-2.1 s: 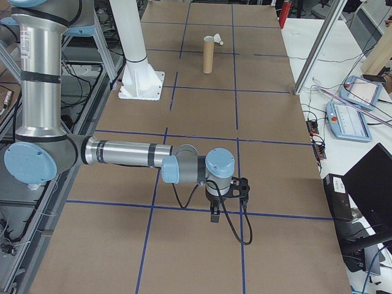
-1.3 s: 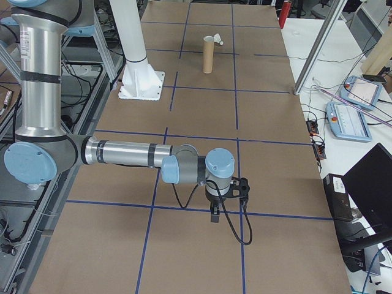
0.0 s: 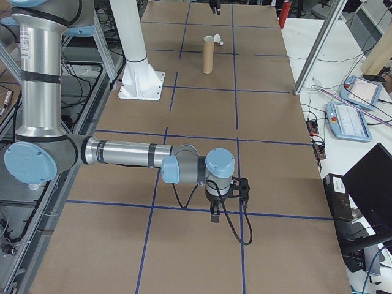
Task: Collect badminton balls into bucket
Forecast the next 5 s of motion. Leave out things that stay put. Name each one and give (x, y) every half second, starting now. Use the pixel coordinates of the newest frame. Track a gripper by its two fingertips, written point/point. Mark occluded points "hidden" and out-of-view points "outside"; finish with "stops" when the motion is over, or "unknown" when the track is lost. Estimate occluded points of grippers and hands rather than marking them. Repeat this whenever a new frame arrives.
white shuttlecock: (218, 39) (218, 39) (218, 39) (218, 39) (218, 39) (217, 38) (213, 32) (213, 25) (214, 20) (217, 22) (216, 25)
left gripper: (214, 13)/(219, 14) (214, 21)/(220, 21) (214, 28)/(221, 27) (214, 35)/(222, 34) (215, 37)/(221, 36) (216, 36)/(218, 36) (214, 30)/(216, 30) (214, 24)/(216, 24) (215, 19)/(217, 19) (217, 22)/(219, 21) (215, 25)/(217, 24)

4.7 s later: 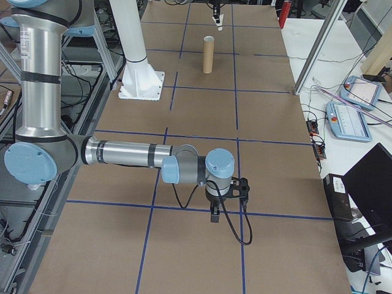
white shuttlecock: (218, 22) (214, 27) (211, 31) (209, 34) (208, 36) (208, 37) stops
left gripper: (217, 23)/(219, 22) (213, 27)/(214, 26) (208, 32)/(209, 31) (205, 35)/(207, 33) (205, 34)/(207, 31) (213, 26)/(214, 24) (220, 19)/(222, 16) (228, 11)/(229, 9) outside outside outside

